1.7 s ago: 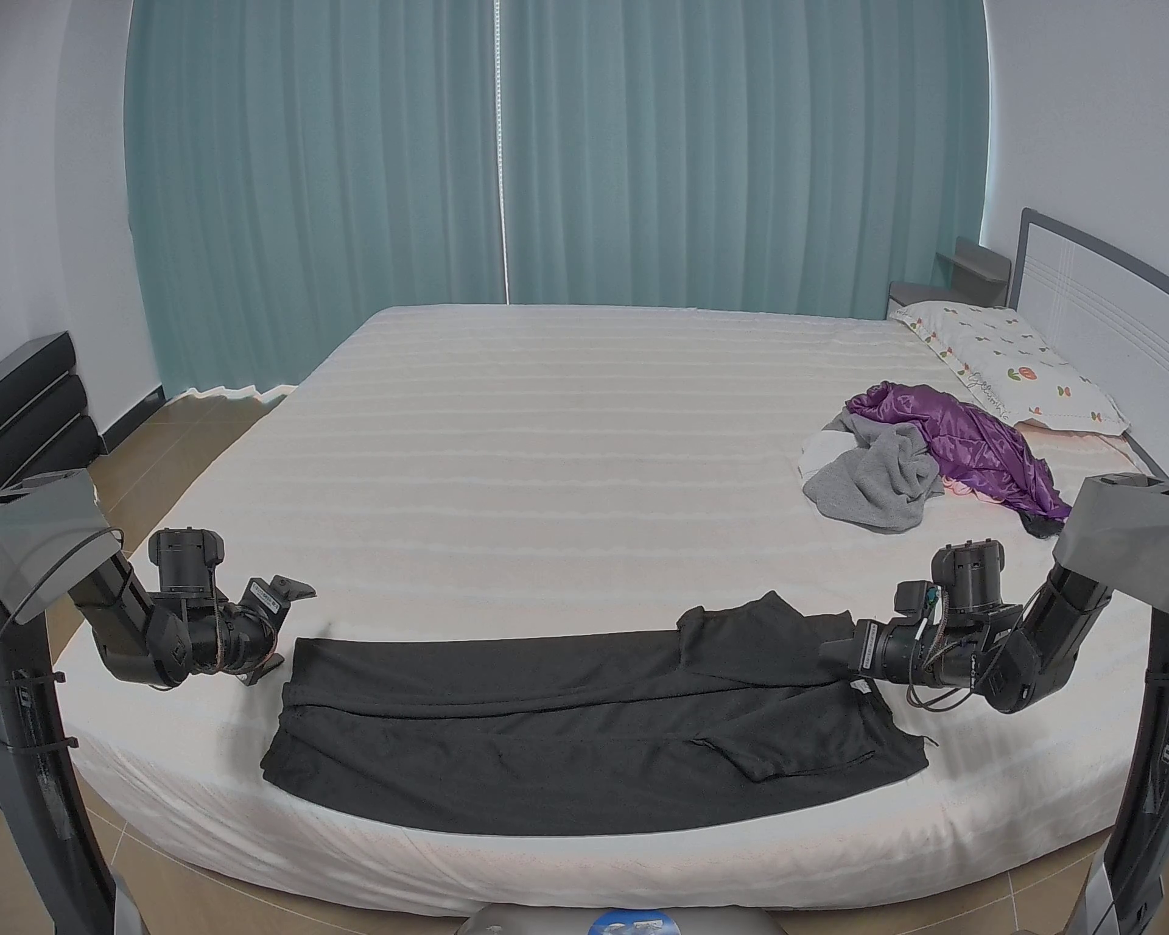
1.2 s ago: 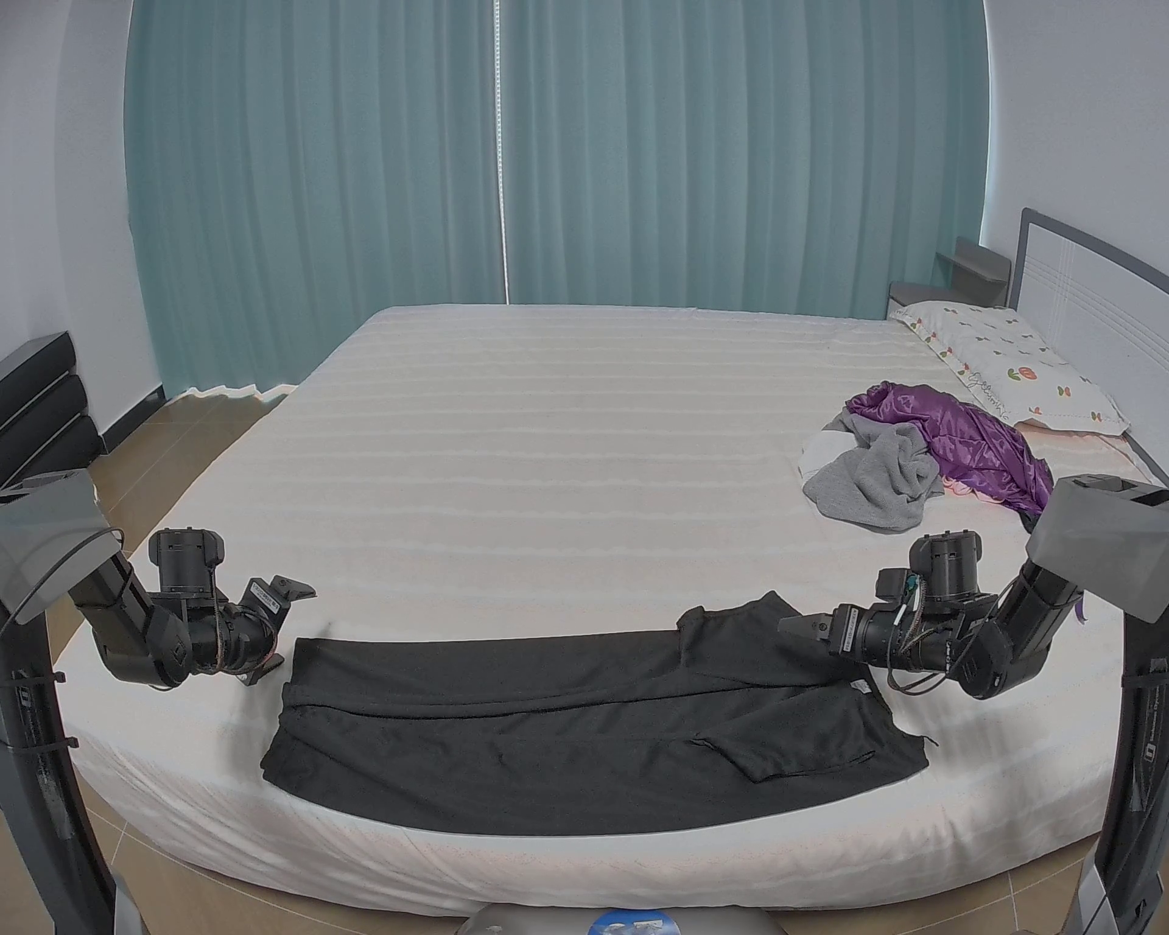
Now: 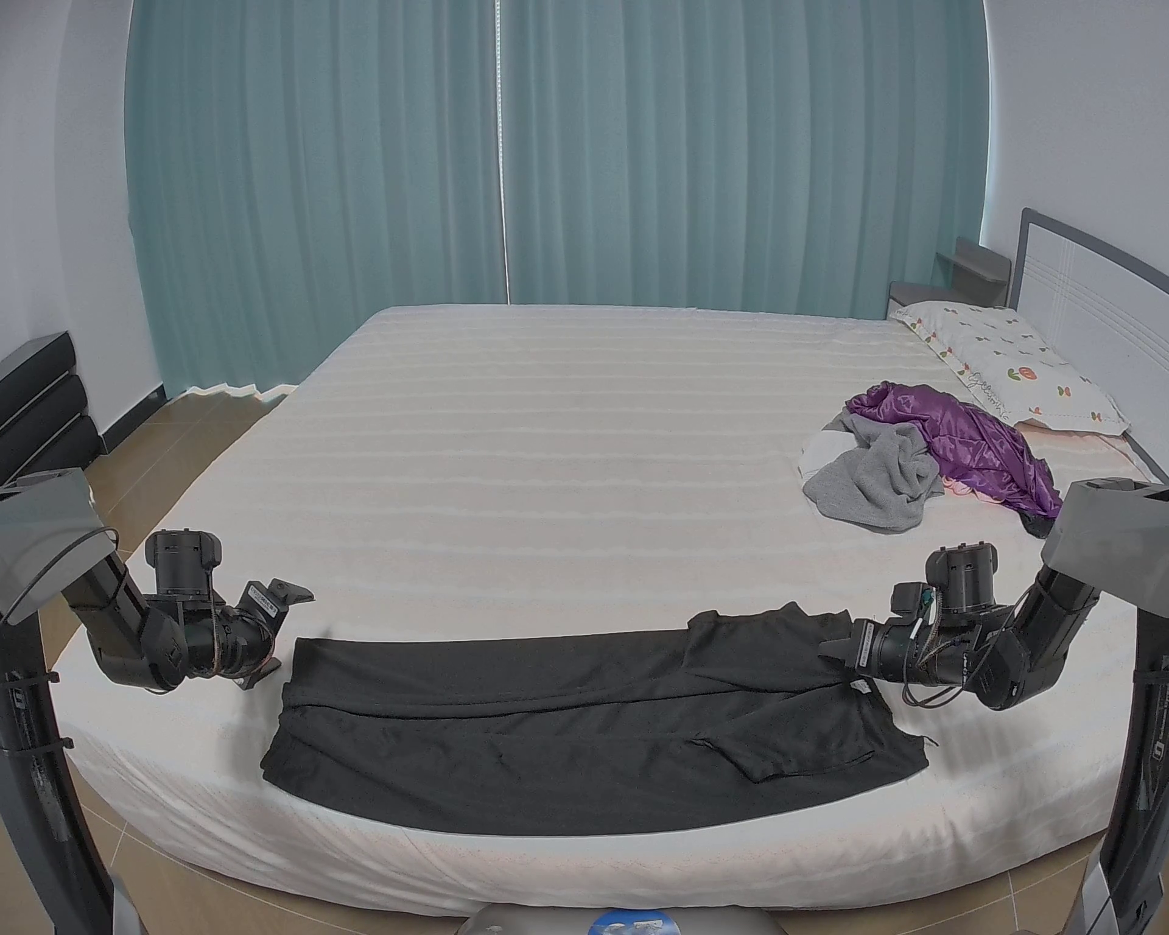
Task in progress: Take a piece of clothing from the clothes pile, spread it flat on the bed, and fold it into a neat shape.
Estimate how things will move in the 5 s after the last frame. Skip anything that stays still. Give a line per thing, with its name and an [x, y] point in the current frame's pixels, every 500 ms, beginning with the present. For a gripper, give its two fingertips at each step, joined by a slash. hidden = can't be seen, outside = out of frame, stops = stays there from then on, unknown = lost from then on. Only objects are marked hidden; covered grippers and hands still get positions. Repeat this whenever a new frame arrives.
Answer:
black short-sleeved garment: [595, 723] [595, 723] [595, 723] [595, 723] [595, 723] [595, 723] [595, 722] [589, 710] [586, 701] [594, 720] [594, 721]
robot's left gripper: [279, 658]/[310, 595] [280, 677]/[320, 618] [274, 699]/[325, 647] [297, 682]/[306, 672] [295, 665]/[298, 662] [293, 656]/[297, 653] [293, 656]/[297, 652] [287, 579]/[290, 575] [282, 571]/[284, 567] [287, 637]/[290, 634] [289, 670]/[298, 662]
robot's right gripper: [822, 649]/[825, 650] [828, 662]/[833, 663] [816, 644]/[869, 670] [836, 648]/[889, 684] [822, 642]/[877, 687] [813, 652]/[855, 685] [837, 665]/[840, 667] [836, 581]/[839, 584] [842, 583]/[845, 586] [842, 636]/[845, 639] [829, 654]/[846, 668]

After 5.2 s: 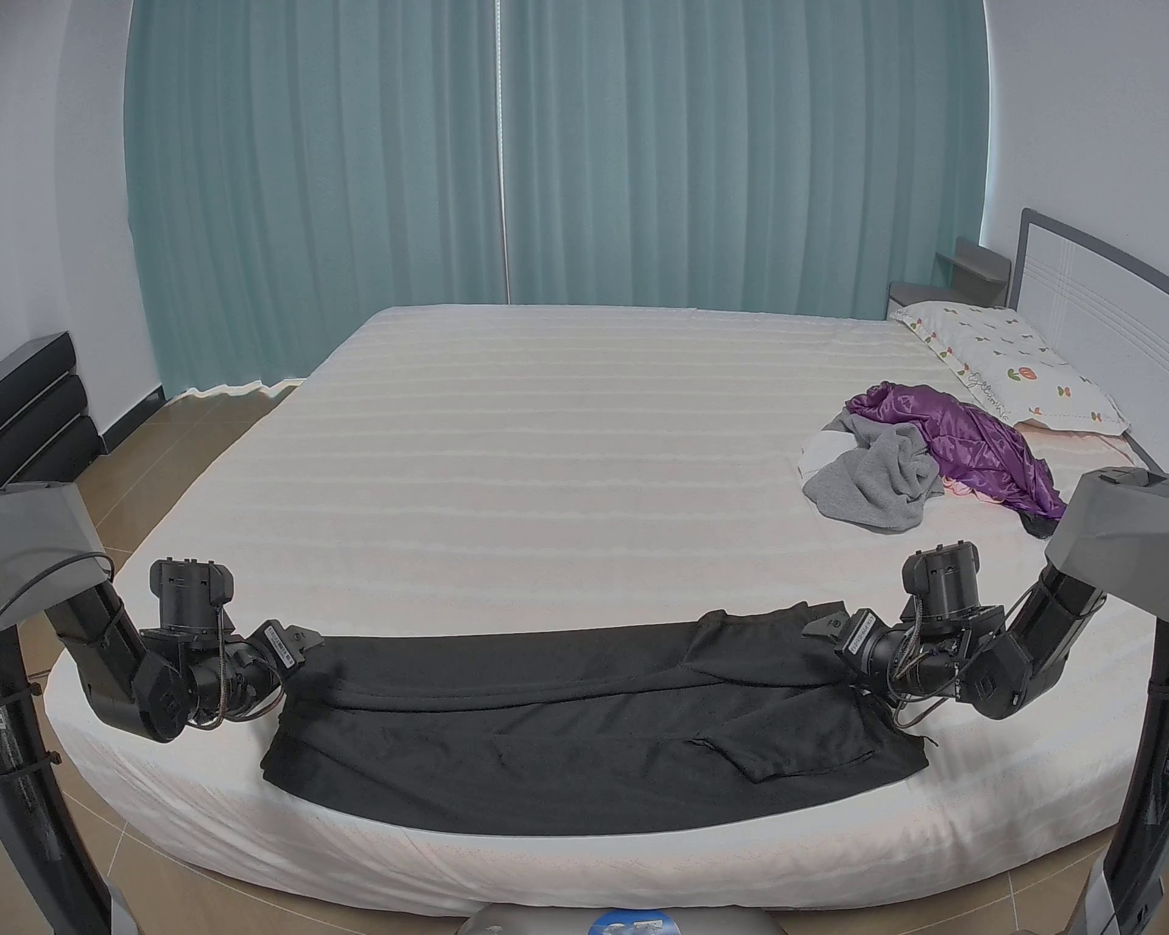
black short-sleeved garment: [594, 721] [594, 721] [594, 721] [594, 721] [594, 717] [595, 705] [595, 694] stops
robot's left gripper: [271, 679]/[318, 639] [282, 653]/[329, 600] [304, 635]/[307, 632] [282, 656]/[325, 603] [263, 683]/[306, 624] [277, 695]/[319, 636] [291, 698]/[328, 636] [293, 702]/[329, 640] [291, 705]/[328, 643] [289, 706]/[326, 644] [280, 701]/[319, 640]
robot's right gripper: [809, 633]/[859, 680] [827, 605]/[862, 665] [835, 619]/[869, 679] [838, 626]/[873, 686] [842, 637]/[878, 694] [837, 638]/[875, 693] [820, 642]/[862, 684] [823, 640]/[865, 672] [814, 645]/[856, 664] [835, 665]/[838, 667] [846, 652]/[848, 653]

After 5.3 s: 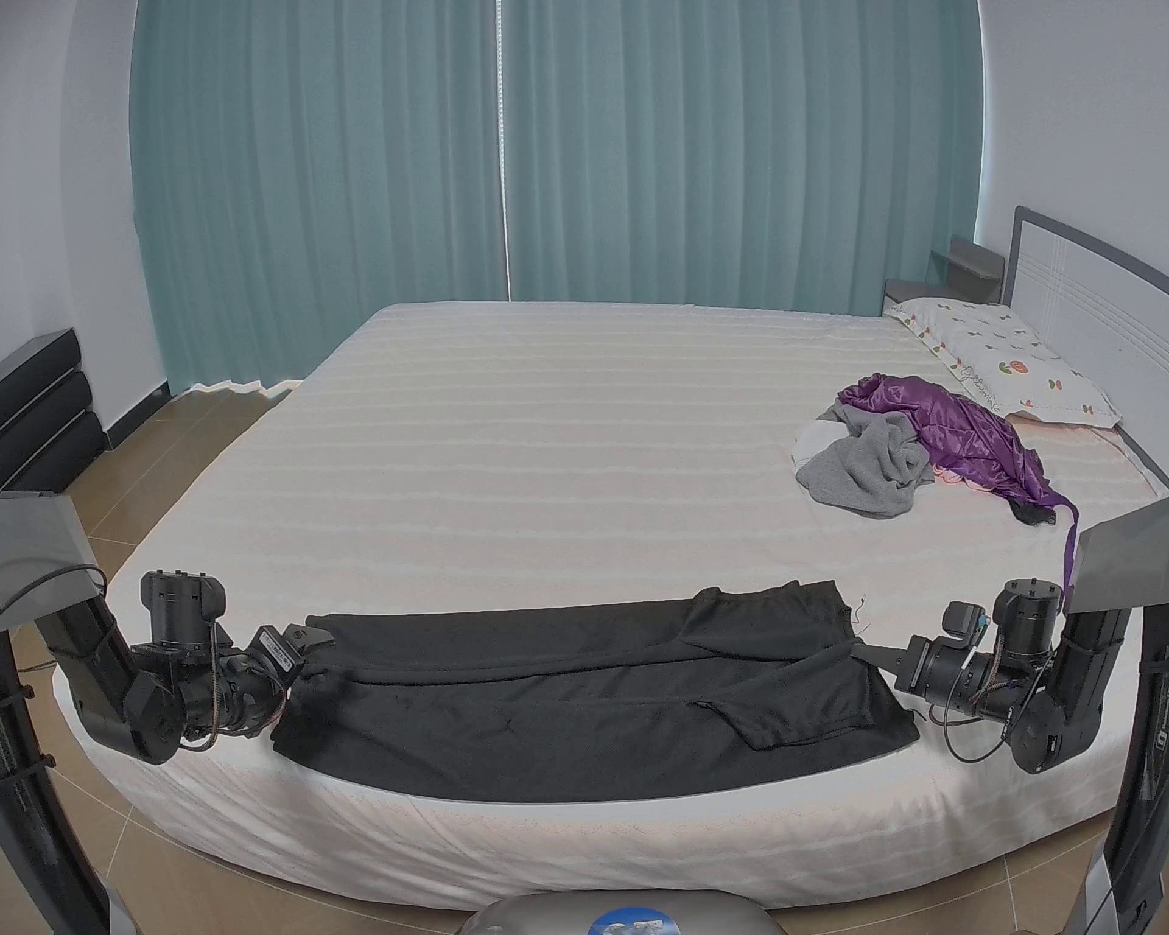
black short-sleeved garment: [595, 694] [595, 693] [595, 691] [595, 690] [594, 690] [594, 687] [594, 687] [594, 687] [594, 687] [593, 675] [592, 664]
robot's left gripper: [287, 698]/[328, 638] [298, 698]/[340, 641] [306, 688]/[313, 678] [296, 680]/[298, 677] [292, 674]/[294, 671] [289, 677]/[291, 674] [294, 683]/[297, 680] [276, 707]/[315, 648] [259, 703]/[298, 640] [272, 740]/[313, 681] [291, 718]/[294, 714]
robot's right gripper: [856, 650]/[858, 650] [860, 652]/[862, 653] [858, 647]/[860, 648] [853, 637]/[855, 638] [830, 636]/[832, 637] [835, 630]/[837, 631] [833, 636]/[836, 637] [826, 612]/[862, 639] [862, 619]/[892, 665] [867, 628]/[892, 682] [865, 630]/[890, 684]

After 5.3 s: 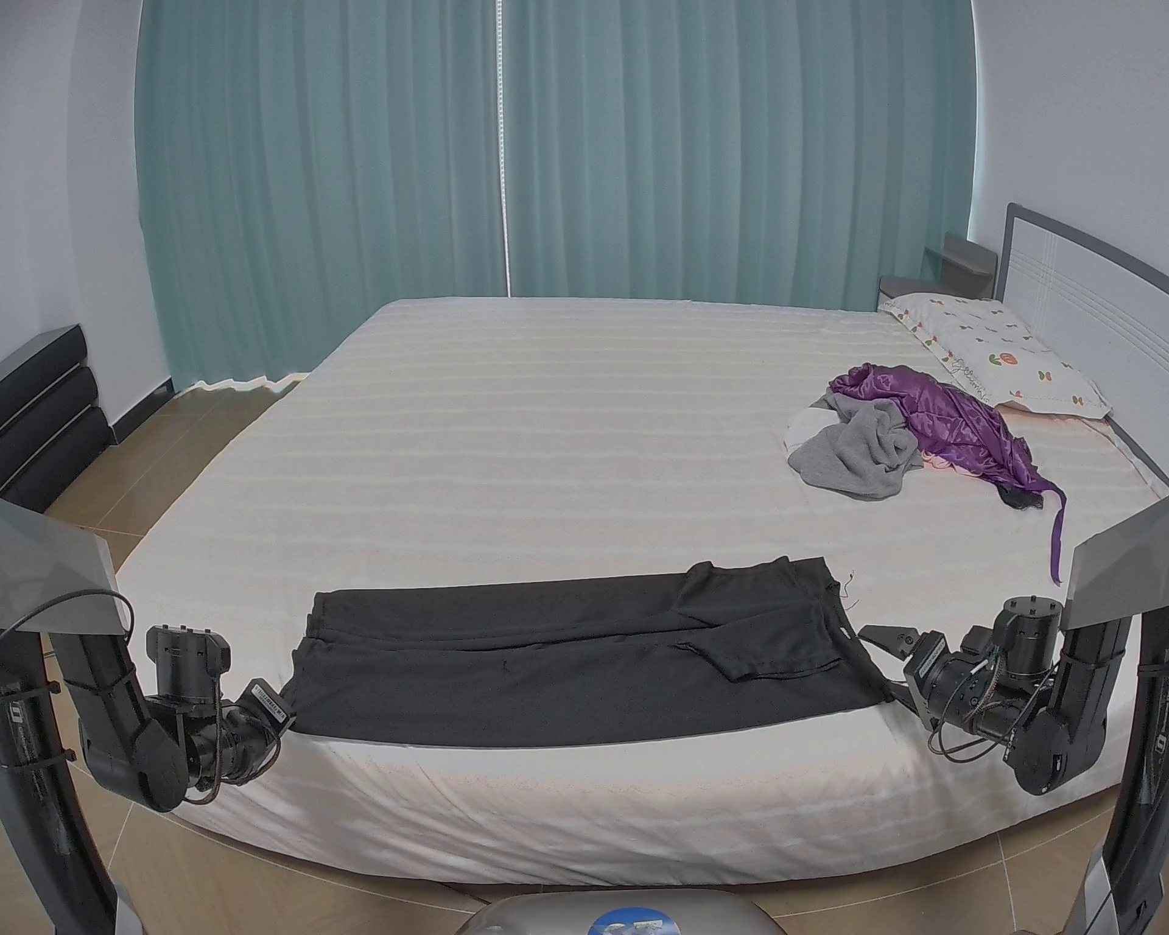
robot's left gripper: [283, 721]/[286, 717] [270, 739]/[311, 680] [286, 723]/[314, 653] [290, 718]/[317, 649] [291, 720]/[318, 651] [291, 721]/[319, 652] [291, 721]/[318, 653] [291, 721]/[318, 652] [291, 721]/[318, 652] [291, 721]/[318, 652] [280, 710]/[306, 640]
robot's right gripper: [863, 633]/[888, 687] [832, 621]/[864, 673] [784, 620]/[820, 676] [772, 624]/[809, 678] [772, 613]/[807, 671] [766, 616]/[803, 676] [781, 637]/[794, 657] [789, 648]/[791, 651] [797, 668]/[800, 671] [802, 633]/[843, 691] [836, 585]/[869, 646]

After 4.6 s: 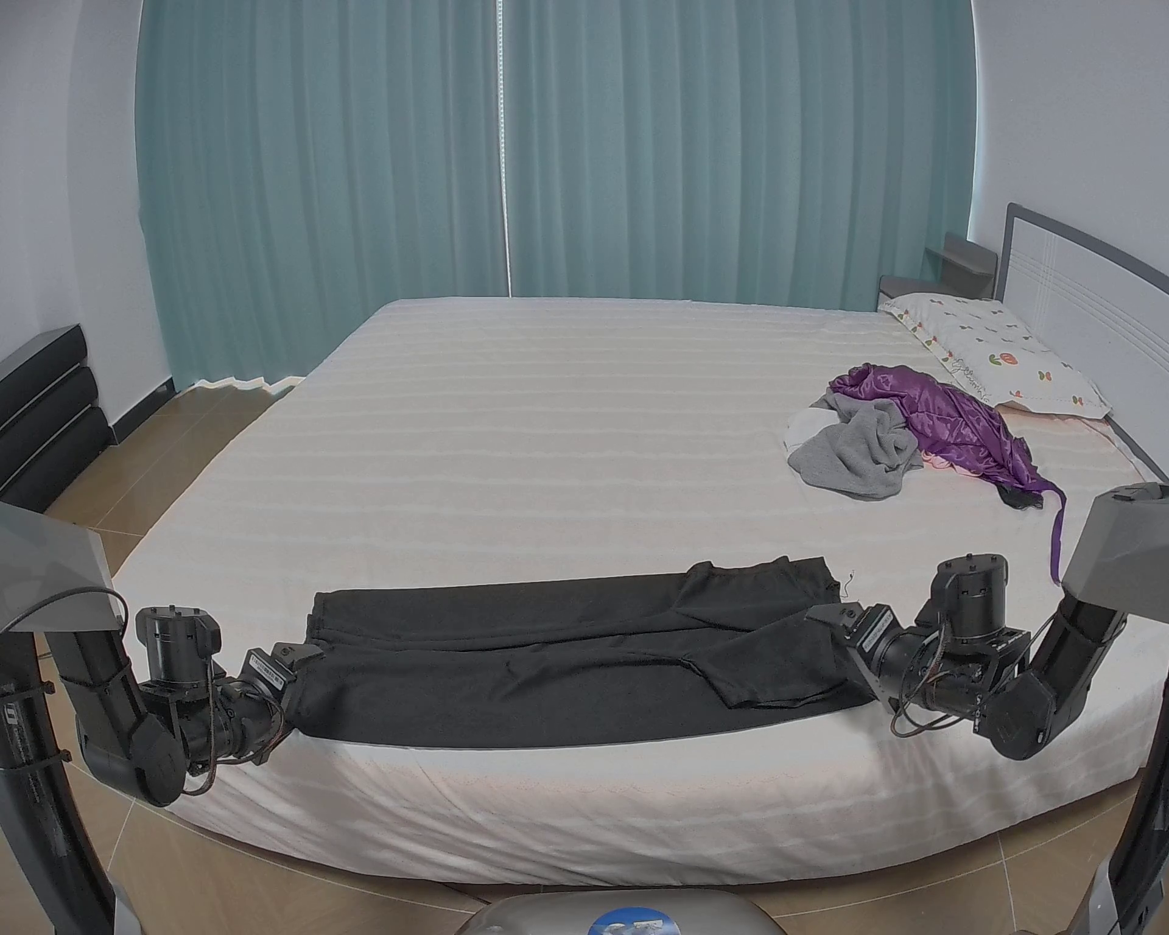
black short-sleeved garment: [590, 659] [590, 659] [590, 678] stops
robot's left gripper: [291, 721]/[318, 652] [277, 705]/[303, 635] [273, 689]/[300, 620] [289, 622]/[329, 563] [307, 623]/[358, 582] [300, 622]/[349, 580] [313, 593]/[316, 591] [306, 586]/[308, 583] [297, 596]/[315, 573] [285, 611]/[321, 554] [281, 616]/[316, 558]
robot's right gripper: [814, 616]/[853, 676] [836, 588]/[869, 648] [838, 602]/[871, 662] [836, 612]/[868, 672] [826, 626]/[858, 685] [824, 631]/[857, 689] [824, 635]/[856, 692] [824, 636]/[856, 694] [838, 617]/[868, 677] [855, 597]/[883, 659] [808, 560]/[850, 609]

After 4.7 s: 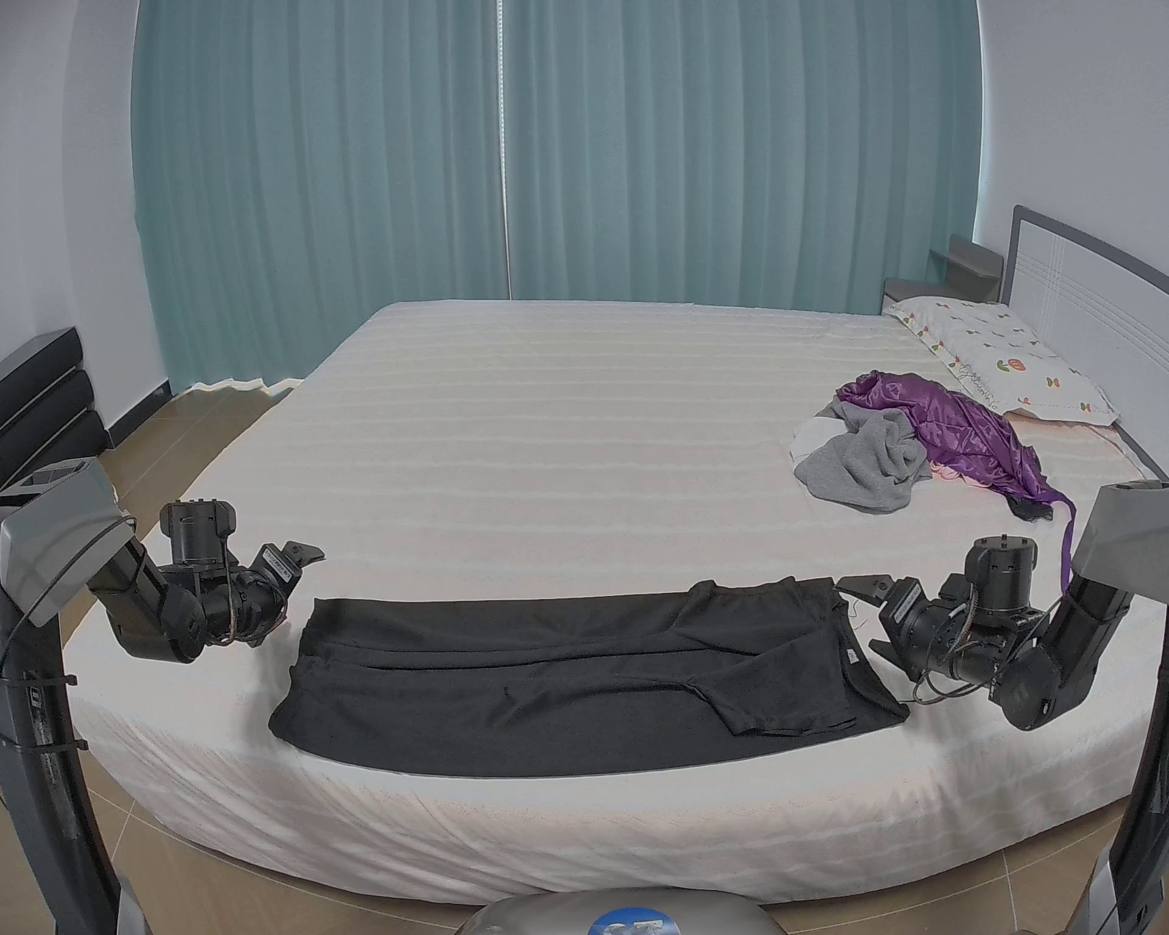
black short-sleeved garment: [588, 681] [588, 681] [588, 681] [588, 681] [590, 679] [590, 679] [590, 679] [591, 668] [592, 660] stops
robot's left gripper: [282, 613]/[319, 554] [278, 618]/[313, 559] [276, 620]/[311, 561] [275, 619]/[311, 560] [275, 618]/[310, 559] [273, 617]/[308, 557] [272, 635]/[308, 573] [276, 654]/[311, 590] [274, 646]/[318, 593] [289, 633]/[351, 604] [317, 645]/[376, 623]
robot's right gripper: [842, 587]/[874, 644] [778, 552]/[825, 595] [751, 565]/[803, 598] [784, 579]/[787, 581] [784, 564]/[787, 565] [771, 559]/[822, 594] [835, 599]/[871, 653] [870, 628]/[887, 692] [866, 638]/[885, 702] stops

